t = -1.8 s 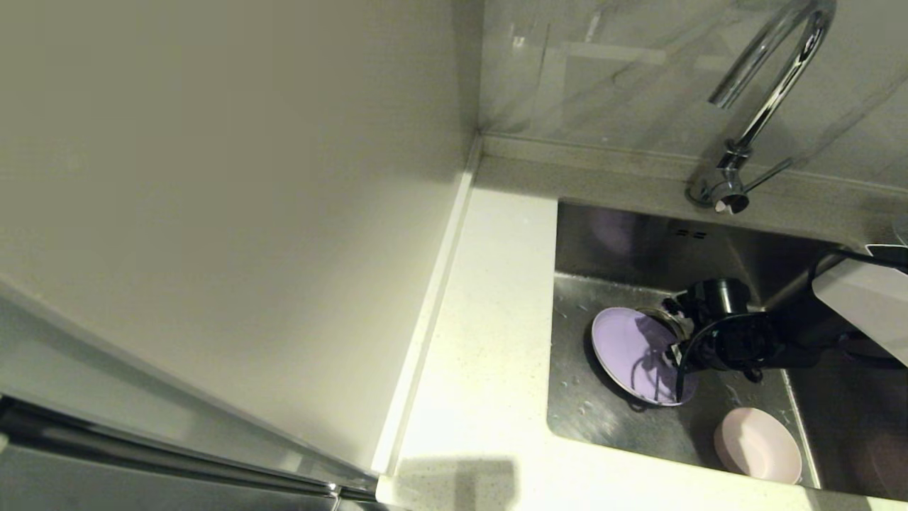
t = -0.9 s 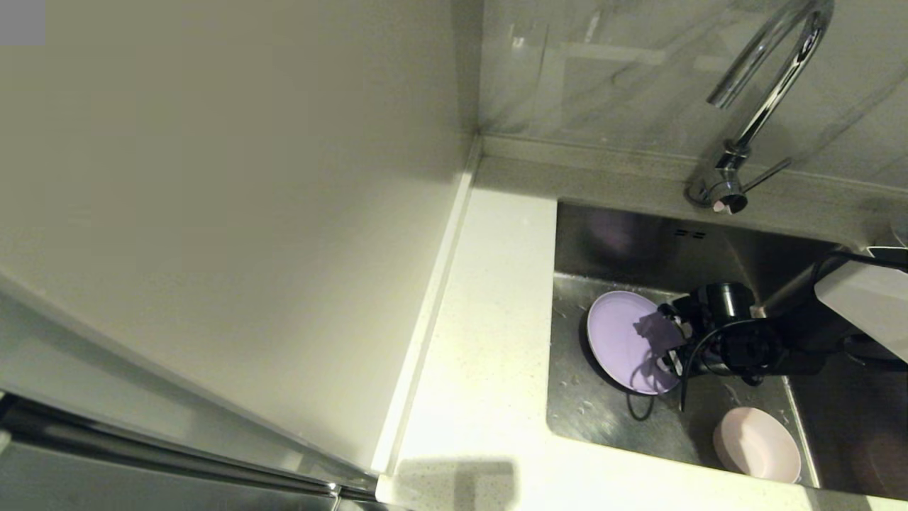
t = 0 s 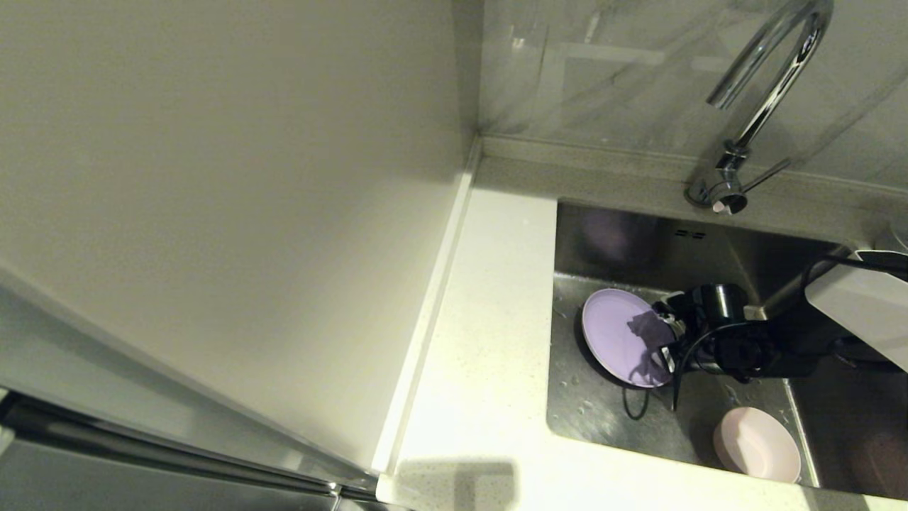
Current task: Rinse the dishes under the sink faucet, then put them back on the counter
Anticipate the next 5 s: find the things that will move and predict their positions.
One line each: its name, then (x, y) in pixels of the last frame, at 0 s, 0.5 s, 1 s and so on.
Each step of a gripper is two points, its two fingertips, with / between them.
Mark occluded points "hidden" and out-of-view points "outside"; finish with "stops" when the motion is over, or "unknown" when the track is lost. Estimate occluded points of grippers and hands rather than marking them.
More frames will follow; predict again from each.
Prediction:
purple plate: (629, 338) (648, 350) (637, 339) (624, 328) stops
robot's right gripper: (655, 368)/(693, 356) (670, 361)/(671, 361) (668, 360)/(670, 360) (675, 350)/(676, 350) (691, 342)/(693, 341) (696, 338)/(698, 338) (674, 331)/(676, 330) (661, 316)/(671, 314) (642, 317)/(675, 308) (643, 314)/(683, 304) (641, 317)/(684, 307)

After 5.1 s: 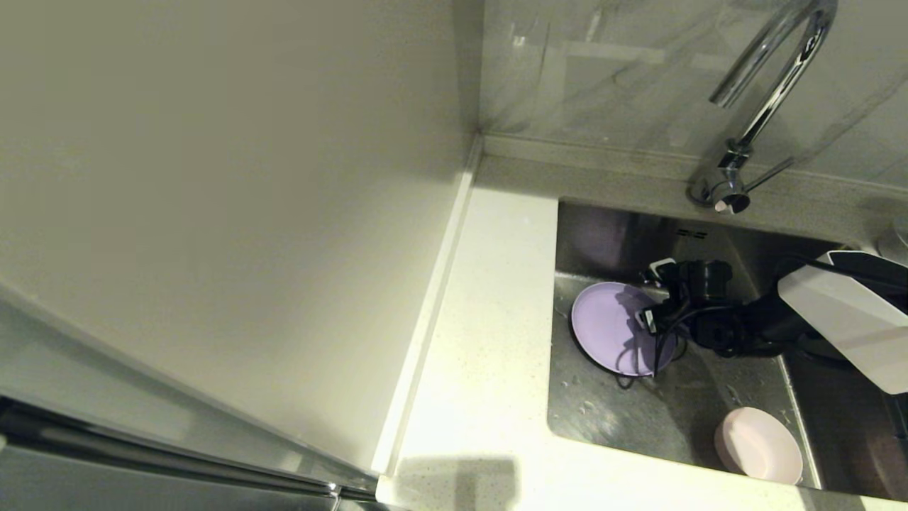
robot's right gripper: (641, 319)/(684, 308) (642, 325)/(682, 314) (662, 320)/(669, 318) (685, 304)/(687, 303) (694, 313)/(696, 312) (692, 323)/(694, 322) (710, 348)/(711, 348) (703, 334)/(705, 333) (669, 338)/(700, 329) (647, 334)/(692, 323) (649, 339)/(699, 334)

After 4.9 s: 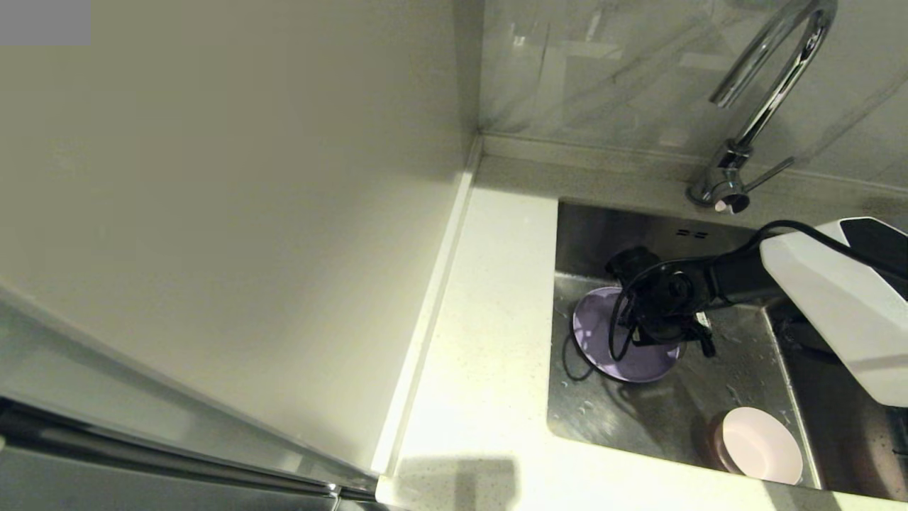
purple plate: (627, 334) (627, 334) (627, 334) (627, 334) (628, 333) (630, 332) (636, 332) (656, 338) (677, 344) (691, 348) (691, 349)
robot's right gripper: (648, 338)/(697, 331) (656, 366)/(711, 372) (621, 368)/(674, 386) (620, 344)/(669, 365) (647, 325)/(694, 349) (649, 334)/(693, 358) (650, 341)/(694, 365) (654, 346)/(683, 363) (673, 346)/(674, 347) (684, 336)/(685, 337) (652, 313)/(654, 314)

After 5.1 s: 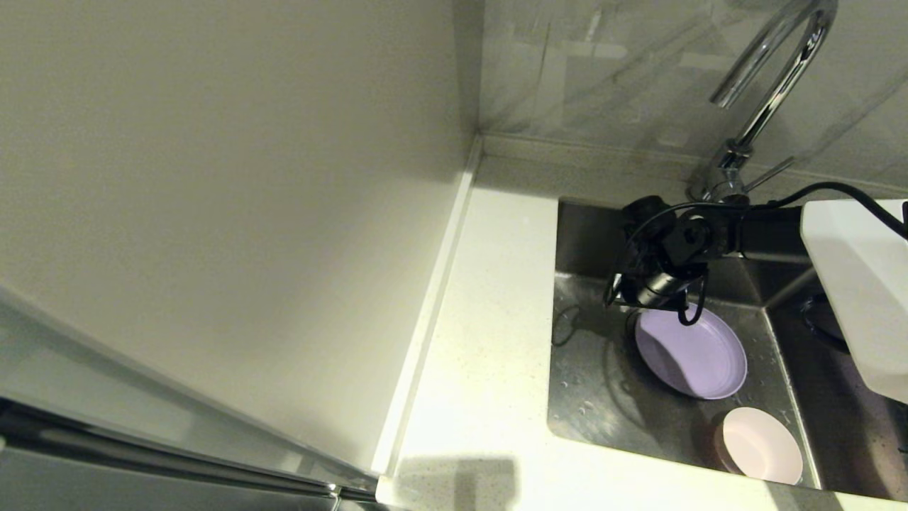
purple plate: (691, 349) (691, 349) (691, 349) (691, 349) (691, 349) (697, 346) (716, 336) (734, 326) (764, 300) (814, 271) (850, 273)
robot's right gripper: (629, 309)/(641, 310) (603, 309)/(639, 309) (621, 313)/(666, 312) (621, 329)/(668, 327) (620, 336)/(665, 333) (641, 333)/(648, 333) (646, 329)/(647, 329) (663, 311)/(664, 311) (693, 286)/(695, 286) (734, 255)/(736, 255) (788, 257)/(790, 258)

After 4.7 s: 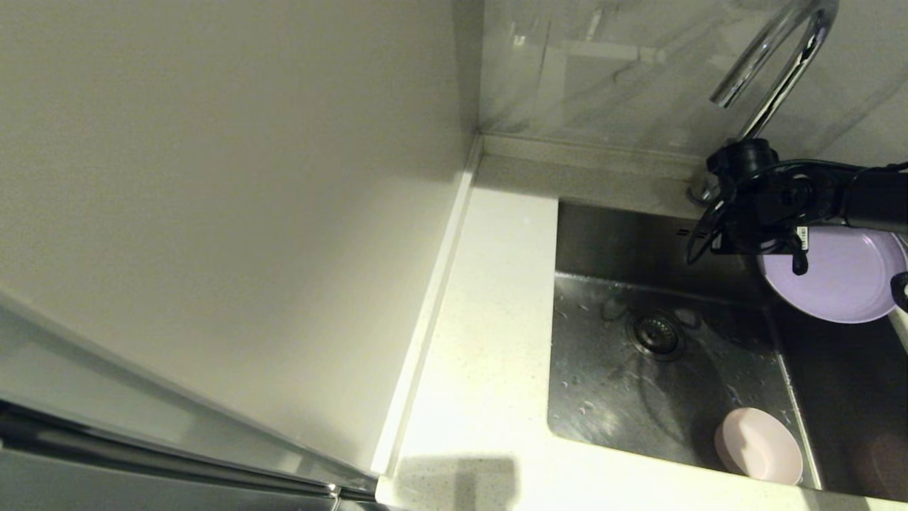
purple plate: (833, 261) (858, 280) (883, 298) (907, 315) hidden hidden hidden (907, 338) (907, 325) (907, 310) (907, 318)
robot's right gripper: (757, 250)/(758, 250) (800, 267)/(802, 267) (878, 287)/(881, 287) (895, 304)/(897, 304) (904, 322)/(906, 322) (906, 335)/outside (900, 337)/(903, 337) (885, 331)/(888, 331) (877, 321)/(879, 321) (886, 290)/(889, 290) (895, 300)/(897, 301)

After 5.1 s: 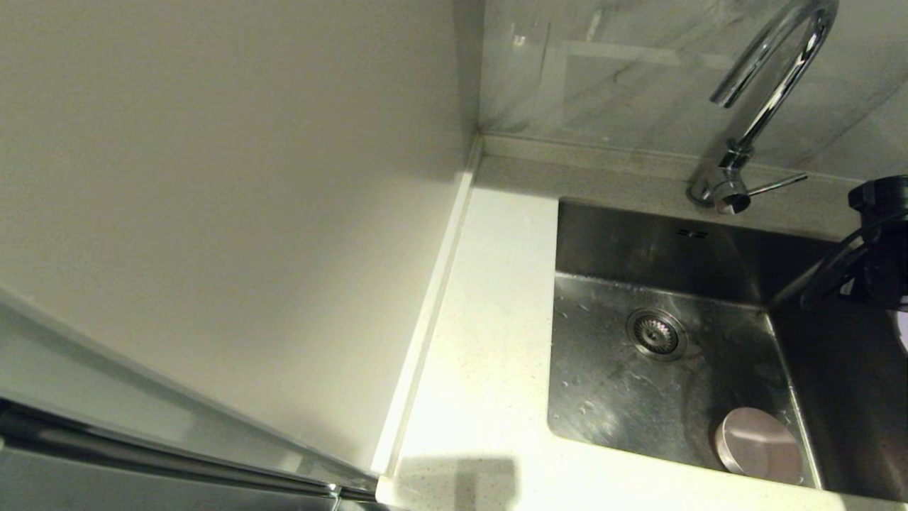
purple plate: (907, 319) (907, 346) (907, 338) (907, 324) (907, 315) (907, 302) (907, 295) stops
robot's right gripper: (895, 304)/(897, 304) (869, 327)/(871, 328) (876, 317)/(878, 318) (868, 303)/(870, 304) (869, 298)/(872, 299) (885, 279)/(887, 279) (905, 280)/(907, 281) (906, 280)/outside (906, 281)/(907, 282) (889, 276)/outside (876, 270)/outside

